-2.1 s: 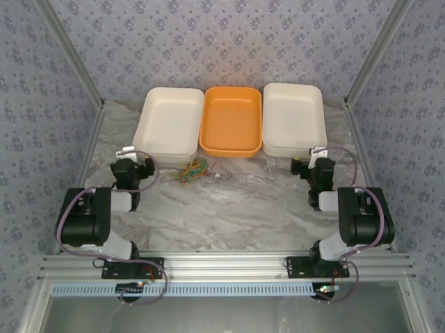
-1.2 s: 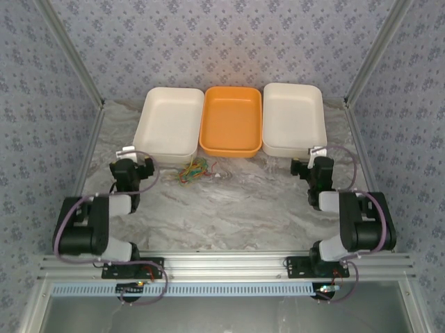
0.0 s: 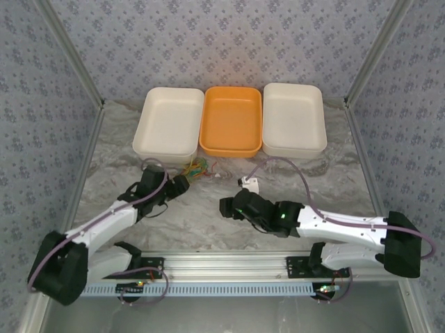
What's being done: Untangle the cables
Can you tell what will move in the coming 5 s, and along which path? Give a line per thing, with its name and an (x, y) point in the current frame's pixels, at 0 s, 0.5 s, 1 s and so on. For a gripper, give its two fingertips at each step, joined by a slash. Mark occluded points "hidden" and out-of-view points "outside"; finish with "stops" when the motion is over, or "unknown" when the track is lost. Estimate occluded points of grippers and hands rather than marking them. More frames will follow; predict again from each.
green cable: (197, 169) (199, 167) (206, 174) (215, 184) (220, 184) (224, 182) (223, 178) (227, 176) (233, 173) (240, 170) (248, 166)
green cable: (197, 169) (200, 167) (207, 175) (216, 185) (221, 186) (224, 184) (224, 179) (228, 178) (236, 179) (243, 180) (253, 179)
orange cable: (193, 171) (195, 170) (201, 176) (210, 185) (216, 188) (220, 187) (217, 181) (221, 180) (228, 178) (235, 177) (242, 174)
red cable: (195, 173) (196, 172) (201, 177) (208, 186) (214, 188) (219, 188) (215, 182) (217, 180) (217, 183) (216, 186) (212, 187)
yellow cable: (191, 171) (193, 169) (199, 175) (208, 184) (215, 186) (219, 185) (215, 179) (217, 177) (216, 179) (215, 181) (210, 182)
robot's left gripper: (169, 191)/(185, 183) (181, 181)/(183, 180) (195, 186)/(195, 186) (197, 194)/(198, 194) (204, 197)/(205, 197) (211, 195)/(211, 195) (203, 191)/(203, 191) (208, 189)/(208, 189) (212, 190)/(212, 190) (207, 189)/(208, 189) (198, 192)/(198, 192)
robot's right gripper: (224, 201)/(242, 200) (222, 195)/(240, 195) (234, 190)/(249, 192) (236, 196)/(250, 201) (225, 185)/(233, 188) (235, 182)/(236, 182) (244, 178)/(250, 181) (228, 183)/(240, 187) (231, 179)/(233, 180) (251, 173)/(251, 173) (273, 165)/(273, 165)

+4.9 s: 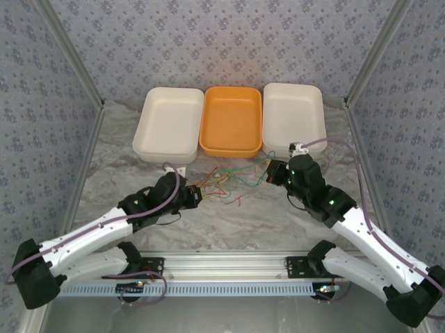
green cable: (245, 168) (259, 156) (267, 161) (258, 165) (246, 168) (233, 171) (229, 170) (227, 167) (224, 164) (222, 161) (224, 158)
green cable: (249, 180) (267, 176) (266, 178) (259, 180) (252, 183) (245, 185) (241, 187) (238, 188) (234, 190) (230, 190) (228, 193)
orange cable: (241, 176) (248, 170) (251, 170) (249, 174) (246, 177) (243, 181) (241, 182) (239, 183) (238, 184) (238, 187) (239, 192)
red cable: (216, 188) (196, 180) (181, 183) (179, 190) (179, 198) (179, 205) stops
yellow cable: (213, 183) (197, 178) (186, 184) (184, 192) (185, 200) (185, 209) stops
robot's left gripper: (200, 193)/(200, 192) (189, 187)/(190, 187) (176, 190)/(176, 190) (168, 194)/(174, 192) (167, 185)/(183, 179) (212, 191)/(219, 189) (198, 181)/(213, 186) (210, 175)/(212, 175) (200, 158)/(200, 158) (188, 144)/(188, 144) (195, 145)/(196, 145)
robot's right gripper: (271, 163)/(271, 163) (285, 165)/(285, 165) (285, 164)/(285, 164) (266, 172)/(266, 172) (261, 174)/(261, 175) (258, 171)/(258, 171) (254, 169)/(255, 169) (252, 171)/(252, 171) (251, 176)/(251, 176) (245, 171)/(246, 171) (243, 183)/(251, 181)

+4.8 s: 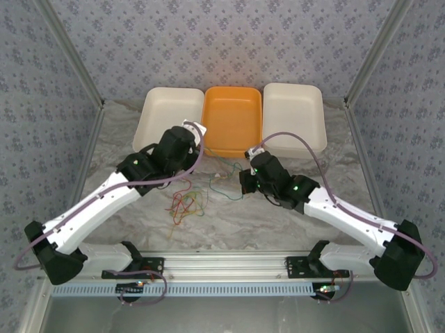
green cable: (221, 158) (228, 157) (227, 155) (224, 153) (223, 151) (222, 159) (223, 168) (234, 169) (229, 136) (150, 90) (157, 106)
orange cable: (238, 189) (241, 198) (242, 200) (243, 201) (243, 202) (243, 202) (243, 202) (243, 202) (243, 202) (243, 202) hidden
robot's left gripper: (190, 144)/(191, 144) (199, 147)/(199, 148) (199, 147)/(199, 147) (201, 149)/(201, 149) (187, 149)/(187, 149) (177, 156)/(177, 156) (182, 174)/(182, 174) (190, 181)/(190, 182) (186, 154)/(186, 154) (146, 118)/(146, 117) (162, 134)/(162, 134)
robot's right gripper: (242, 174)/(243, 174) (250, 187)/(260, 185) (254, 187)/(265, 189) (232, 181)/(242, 181) (254, 168)/(254, 168) (263, 160)/(264, 160) (266, 154)/(266, 153) (264, 154)/(272, 139) (283, 148)/(316, 131) (259, 166)/(281, 160) (250, 171)/(271, 165)

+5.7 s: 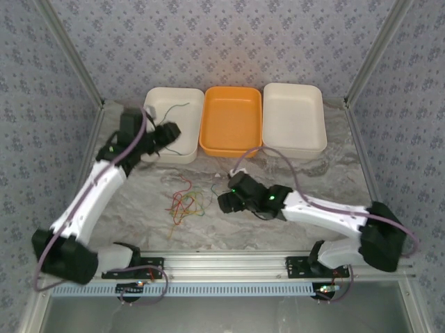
green cable: (229, 196) (229, 196) (227, 196) (234, 178) (244, 168) (243, 168) (242, 167) (239, 167) (246, 162) (253, 158) (258, 152)
robot's left gripper: (169, 136)/(177, 130) (187, 202)/(191, 200) (196, 205)/(202, 203) (204, 203)/(206, 202) (200, 185)/(212, 181) (216, 167)/(229, 170) (226, 167)/(238, 168) (229, 158)/(239, 158) (227, 155)/(228, 155) (220, 165)/(221, 165) (226, 168)/(226, 167)
robot's right gripper: (223, 199)/(243, 192) (215, 205)/(227, 199) (218, 198)/(218, 198) (227, 175)/(228, 175) (240, 167)/(240, 167) (239, 166)/(239, 166) (237, 162)/(237, 162) (235, 165)/(235, 165) (241, 165)/(241, 165) (256, 160)/(257, 160) (257, 155)/(258, 154)

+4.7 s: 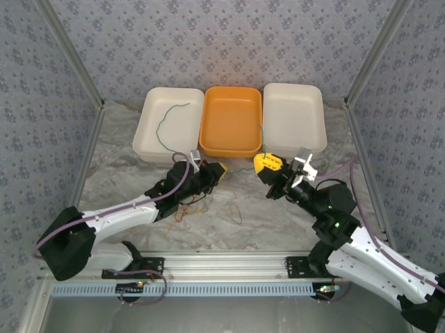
green cable: (254, 157) (260, 149) (259, 147) (242, 160) (243, 166) (245, 164) (249, 167) (233, 163) (233, 147) (240, 142) (234, 146)
robot's left gripper: (225, 168)/(225, 168) (222, 170)/(223, 164) (195, 158)/(200, 150) (227, 170)/(237, 170) (207, 163)/(216, 162) (210, 165)/(210, 165) (197, 171)/(197, 171) (179, 171)/(184, 163) (194, 158)/(206, 159) (229, 168)/(246, 179) (242, 166)/(242, 166)
robot's right gripper: (257, 157)/(257, 157) (256, 154)/(256, 153) (251, 160)/(251, 160) (230, 176)/(231, 175) (221, 186)/(221, 186) (220, 184)/(220, 184) (217, 181)/(217, 180) (214, 181)/(214, 181) (240, 144)/(240, 144) (237, 142)/(237, 142) (239, 146)/(239, 146)

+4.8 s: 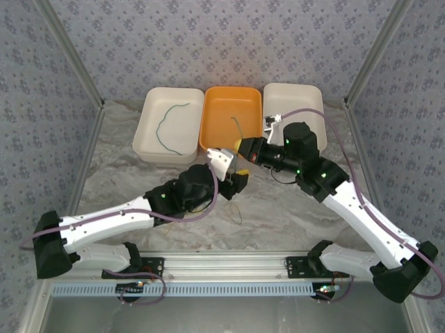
green cable: (238, 146) (228, 146) (207, 139) (181, 129) (177, 123) (182, 124) stops
orange cable: (233, 207) (233, 207) (233, 207) (233, 207) (233, 207) (233, 207) (233, 207) (233, 207) (249, 188) (270, 164) (291, 140)
red cable: hidden (181, 202) (181, 202) (181, 202) (181, 202) (181, 202) (181, 202) (181, 202) (177, 200) (173, 198) (169, 196)
yellow cable: (189, 206) (189, 206) (189, 206) (189, 206) (189, 206) (189, 206) (189, 206) (189, 206) (184, 203) (178, 200) (172, 196)
robot's left gripper: (236, 164)/(247, 171) (238, 163)/(238, 164) (194, 136)/(194, 136) (164, 117)/(164, 117) (171, 114)/(174, 112) (167, 116)/(180, 111) (184, 193)/(200, 192) (170, 200)/(191, 197) (183, 197)/(189, 196) (173, 189)/(175, 189) (164, 187)/(165, 187)
robot's right gripper: (236, 145)/(236, 145) (240, 145)/(242, 147) (257, 149)/(270, 150) (245, 173)/(259, 171) (244, 176)/(258, 174) (245, 177)/(261, 175) (238, 205)/(254, 204) (218, 204)/(235, 202) (229, 201)/(229, 201) (276, 161)/(276, 162) (305, 141)/(306, 141)

